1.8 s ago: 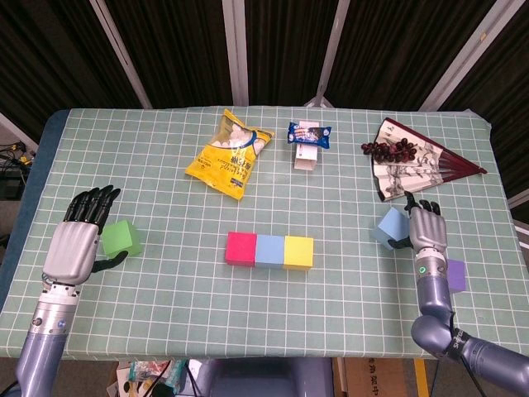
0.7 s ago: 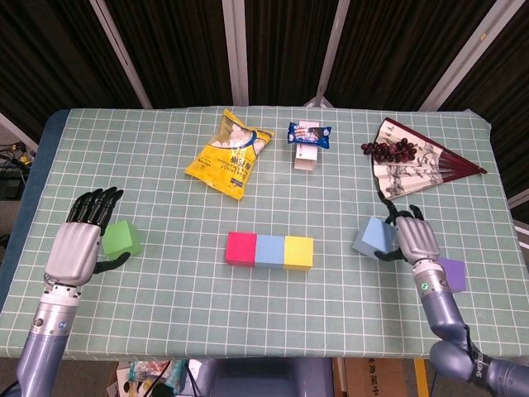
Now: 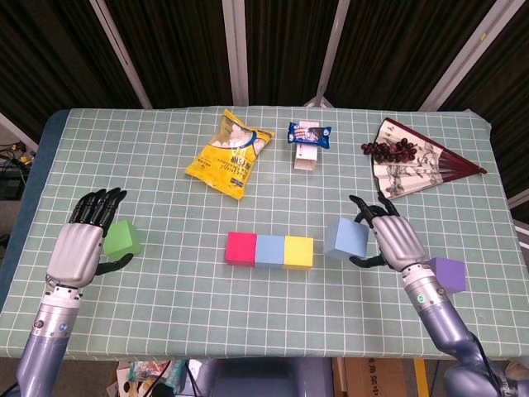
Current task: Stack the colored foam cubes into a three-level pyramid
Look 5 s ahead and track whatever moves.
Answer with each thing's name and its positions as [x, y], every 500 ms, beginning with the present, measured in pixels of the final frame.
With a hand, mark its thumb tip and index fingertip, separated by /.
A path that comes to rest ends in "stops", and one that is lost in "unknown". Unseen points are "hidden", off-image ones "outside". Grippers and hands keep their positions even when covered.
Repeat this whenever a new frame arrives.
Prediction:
light blue foam cube: [346, 240] [310, 240] [289, 242] [281, 243] [283, 244] stops
right robot hand: [350, 258]/[350, 196] [315, 259]/[307, 197] [293, 260]/[281, 199] [285, 259]/[270, 201] [287, 260]/[271, 203] [289, 262]/[274, 205] stops

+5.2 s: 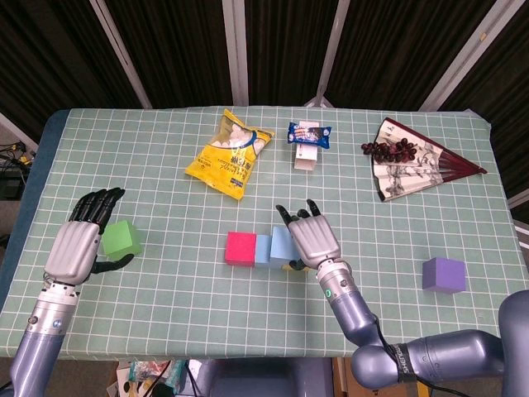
left robot hand: [133, 255]/[124, 190] [133, 255]/[124, 190] [133, 256]/[124, 191] [132, 257]/[125, 193] [133, 260]/[129, 197] [123, 259]/[117, 200] [113, 254]/[104, 199] [114, 250]/[105, 200] [117, 252]/[106, 199] [117, 255]/[106, 201] [116, 256]/[104, 203]
right robot hand: [290, 263]/[278, 206] [291, 265]/[278, 209] [307, 268]/[293, 212] [360, 274]/[353, 215] [423, 282]/[430, 222] [424, 282]/[431, 222] [418, 282]/[425, 222] [419, 284]/[425, 224] [416, 285]/[422, 224] stops

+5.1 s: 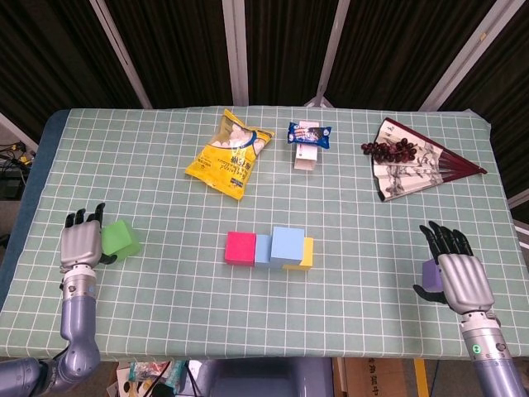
green foam cube: [119, 241] [124, 239] [145, 232] [186, 226] [216, 228] [231, 232] [242, 237] [246, 238] stops
left robot hand: [116, 256]/[104, 203] [122, 254]/[112, 203] [143, 247]/[141, 194] [181, 241]/[193, 185] [210, 242]/[229, 188] [224, 246]/[247, 194] [236, 250]/[260, 198] [239, 251]/[264, 200] [245, 254]/[269, 203] stops

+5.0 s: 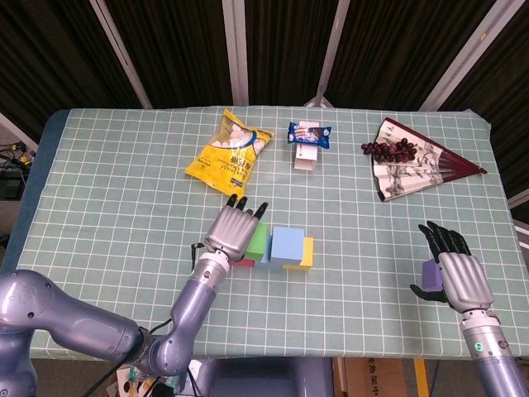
left robot hand: [242, 254]/[267, 203] [245, 253]/[268, 202] [247, 255]/[270, 204] [247, 256]/[270, 204] [247, 256]/[270, 204] [248, 256]/[271, 205] [249, 257]/[271, 206] [246, 257]/[268, 205] [241, 256]/[262, 198] [217, 244]/[226, 178] [167, 256]/[164, 189]
right robot hand: [411, 286]/[419, 225] [411, 286]/[418, 226] [410, 287]/[418, 227] [410, 287]/[417, 227] [410, 288]/[417, 228] [410, 288]/[417, 228] [410, 289]/[417, 228] [410, 289]/[417, 228] [411, 288]/[418, 228] [412, 288]/[420, 228] [417, 294]/[419, 237]

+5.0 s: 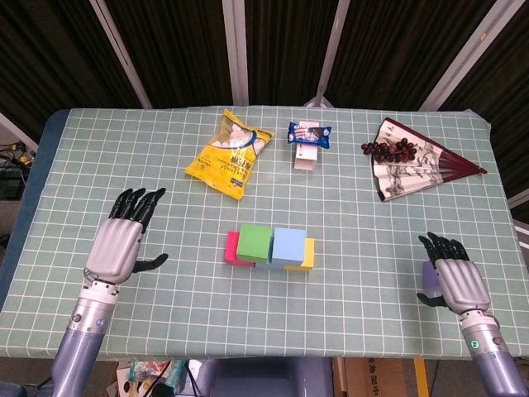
purple foam cube: [444, 275] [444, 275] [444, 275] [444, 275] [442, 273] [434, 264] [411, 241] [376, 219] [328, 213] [316, 220] [318, 225]
left robot hand: [167, 256]/[164, 189] [150, 262]/[143, 198] [145, 259]/[137, 194] [147, 260]/[139, 194] [148, 259]/[139, 194] [146, 261]/[139, 197] [145, 262]/[139, 198] [143, 261]/[138, 198] [141, 258]/[133, 194] [134, 253]/[122, 187] [131, 252]/[119, 186]
right robot hand: [417, 294]/[419, 237] [422, 292]/[424, 236] [437, 291]/[442, 238] [446, 293]/[452, 240] [440, 287]/[446, 237] [433, 278]/[441, 226] [411, 258]/[417, 198] [379, 237]/[378, 172] [327, 232]/[323, 167] [314, 240]/[307, 175] [314, 245]/[310, 180]

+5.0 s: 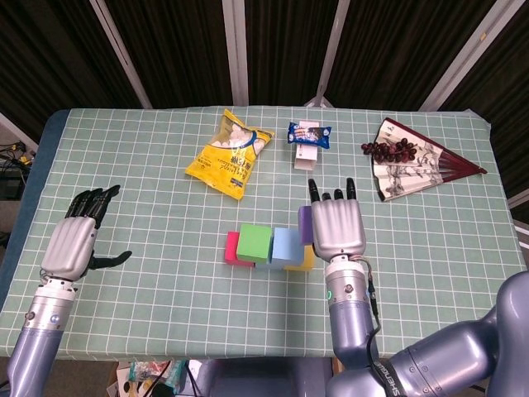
purple foam cube: [318, 225] [306, 231] [290, 233] [283, 235] [282, 235] stops
right robot hand: [315, 245]/[311, 179] [303, 249]/[302, 185] [289, 251]/[290, 187] [281, 252]/[284, 189] [280, 252]/[285, 190] [279, 254]/[283, 192] stops

